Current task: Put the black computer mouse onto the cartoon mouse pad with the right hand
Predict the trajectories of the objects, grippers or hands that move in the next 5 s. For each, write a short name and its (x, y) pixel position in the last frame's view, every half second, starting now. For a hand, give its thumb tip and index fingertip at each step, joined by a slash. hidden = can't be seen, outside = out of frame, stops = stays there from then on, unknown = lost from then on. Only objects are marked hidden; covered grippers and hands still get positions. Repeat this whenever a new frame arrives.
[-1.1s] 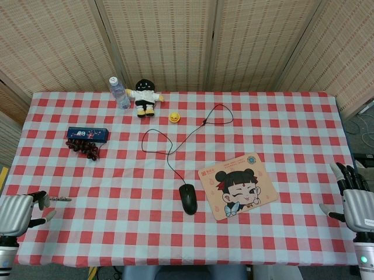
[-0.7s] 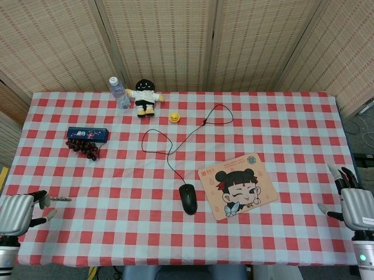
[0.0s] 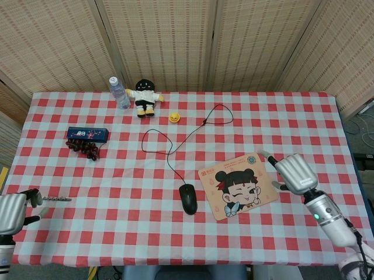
black computer mouse: (188, 199) (188, 199) (188, 199) (188, 199) (188, 199) (188, 199) (188, 199) (188, 199) (188, 199) (189, 198) (197, 197)
left robot hand: (47, 208)/(40, 204) (43, 206)/(35, 202) (38, 205)/(30, 202) (32, 206)/(24, 203) (29, 206)/(20, 203) (26, 206)/(17, 203) (24, 206)/(15, 202) stops
right robot hand: (272, 183)/(259, 152) (246, 181)/(225, 158) (224, 184)/(206, 170) (212, 187)/(193, 177) (204, 190)/(184, 183) (199, 194)/(177, 189) (197, 198)/(171, 194) (196, 198)/(171, 195) (196, 198)/(173, 195) (196, 197)/(175, 194) (204, 196)/(184, 194)

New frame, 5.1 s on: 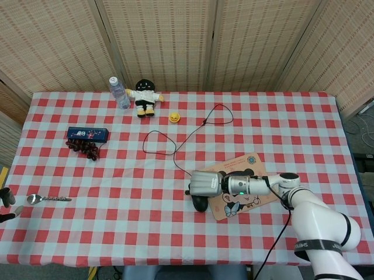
black computer mouse: (199, 197) (212, 193) (225, 187) (231, 187) (236, 187) (237, 185) stops
left robot hand: (23, 206)/(14, 203) (25, 207)/(16, 204) (27, 207)/(18, 204) (28, 207)/(19, 204) (29, 207)/(20, 204) (30, 207)/(21, 204) (32, 208)/(23, 204) (38, 209)/(30, 205) (44, 210)/(37, 207) (48, 212)/(41, 208) (50, 213)/(42, 209)
right robot hand: (206, 196)/(186, 194) (220, 192)/(200, 190) (233, 187)/(213, 184) (239, 187)/(219, 184) (244, 187)/(223, 184) (245, 184)/(217, 178) (248, 182)/(223, 175) (255, 184)/(239, 175) (270, 185)/(262, 173) (308, 187)/(305, 167) (328, 196)/(331, 176)

